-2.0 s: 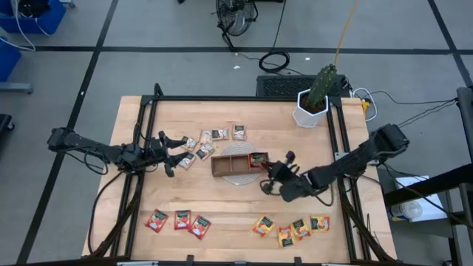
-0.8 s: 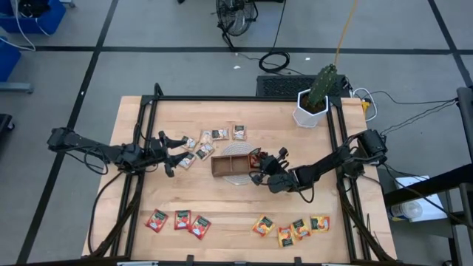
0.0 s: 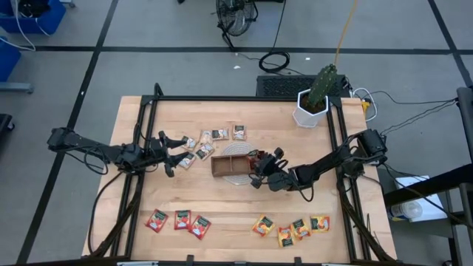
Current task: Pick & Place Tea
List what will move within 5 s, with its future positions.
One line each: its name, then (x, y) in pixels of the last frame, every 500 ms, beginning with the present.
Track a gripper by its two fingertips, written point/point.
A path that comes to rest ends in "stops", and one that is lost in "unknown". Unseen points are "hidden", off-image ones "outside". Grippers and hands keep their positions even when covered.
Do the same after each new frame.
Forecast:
robot's right gripper: (250, 160)/(255, 154) (253, 163)/(257, 157) (251, 167)/(259, 155) (252, 169)/(259, 158) (257, 171)/(261, 159) (255, 171)/(259, 159) (258, 161)/(257, 161) (260, 165)/(260, 165) (261, 168)/(261, 168) (254, 164)/(254, 163) (255, 166)/(251, 158)

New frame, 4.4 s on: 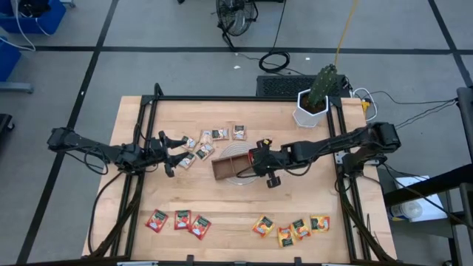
robot's right gripper: (256, 164)/(256, 164) (255, 167)/(251, 158) (255, 162)/(252, 157) (257, 159)/(256, 158) (258, 157)/(258, 157) (258, 158)/(258, 158) (261, 154)/(261, 154) (261, 153)/(261, 153) (263, 152)/(263, 152) (260, 152)/(263, 147) (258, 160)/(258, 160)

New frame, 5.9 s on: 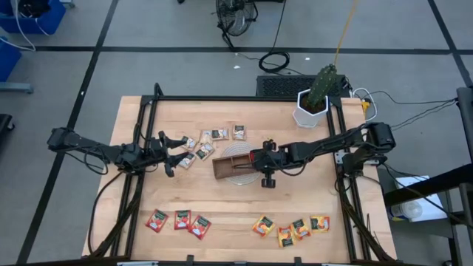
wooden compartment box: (241, 165) (241, 165) (241, 165) (242, 163) (244, 160) (245, 156) (245, 156) (247, 155) stops
red tea bag: (258, 157) (258, 157) (258, 157) hidden hidden hidden hidden hidden hidden hidden (265, 151)
robot's right gripper: (260, 167)/(260, 167) (263, 163)/(263, 163) (263, 161)/(263, 161) (261, 166)/(261, 166) (261, 167)/(261, 167) (262, 156)/(262, 156) (258, 154)/(258, 154) (261, 161)/(261, 161) (261, 154)/(261, 154) (259, 156)/(259, 156) (256, 156)/(256, 156)

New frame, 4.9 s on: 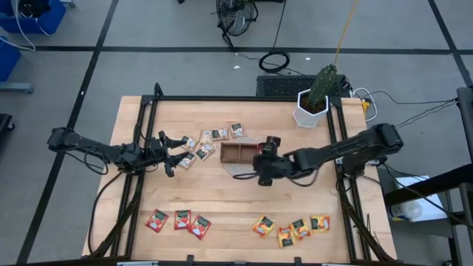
robot's left gripper: (188, 142)/(190, 153) (188, 142)/(190, 153) (188, 142)/(190, 152) (188, 143)/(190, 152) (189, 146)/(190, 157) (185, 166)/(187, 176) (153, 209)/(161, 217) (148, 221)/(159, 225) (151, 221)/(161, 226) (154, 223)/(164, 226) (156, 220)/(156, 220)
robot's right gripper: (256, 155)/(256, 155) (267, 166)/(267, 166) (275, 172)/(275, 172) (281, 169)/(281, 166) (289, 171)/(289, 169) stops

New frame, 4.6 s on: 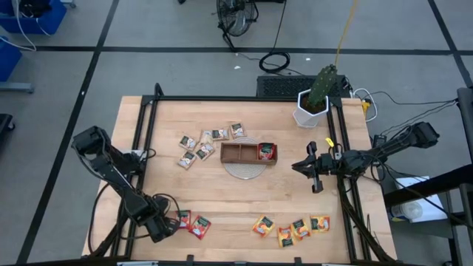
robot's left gripper: (155, 223)/(163, 226) (158, 212)/(158, 212) (196, 163)/(196, 163) (205, 129)/(205, 129) (230, 134)/(230, 134) (237, 139)/(237, 139) (238, 137)/(238, 137) stops
robot's right gripper: (291, 168)/(291, 167) (291, 168)/(291, 167) (291, 168)/(291, 167) (292, 167)/(292, 166) (293, 153)/(293, 152) (296, 136)/(296, 135) (273, 135)/(274, 134) (237, 135)/(242, 126) (234, 140)/(236, 133) (234, 135)/(236, 130) (235, 134)/(235, 132)

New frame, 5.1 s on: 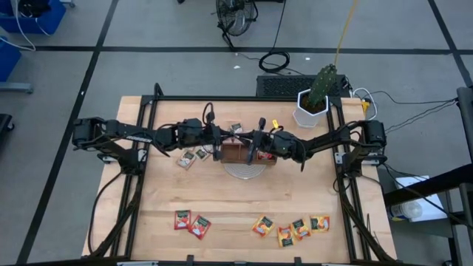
red tea bag: (235, 137) (250, 146) (270, 169) (272, 155) (264, 149) (266, 150) (267, 148) (266, 148) (265, 148) (266, 148) hidden
robot's right gripper: (235, 134)/(235, 133) (251, 144)/(251, 144) (272, 166)/(272, 166) (268, 152)/(268, 152) (266, 146)/(266, 146) (270, 151)/(270, 151) (271, 145)/(271, 144) (270, 141)/(272, 135) (263, 152)/(263, 152) (263, 156)/(263, 156) (267, 148)/(267, 148)

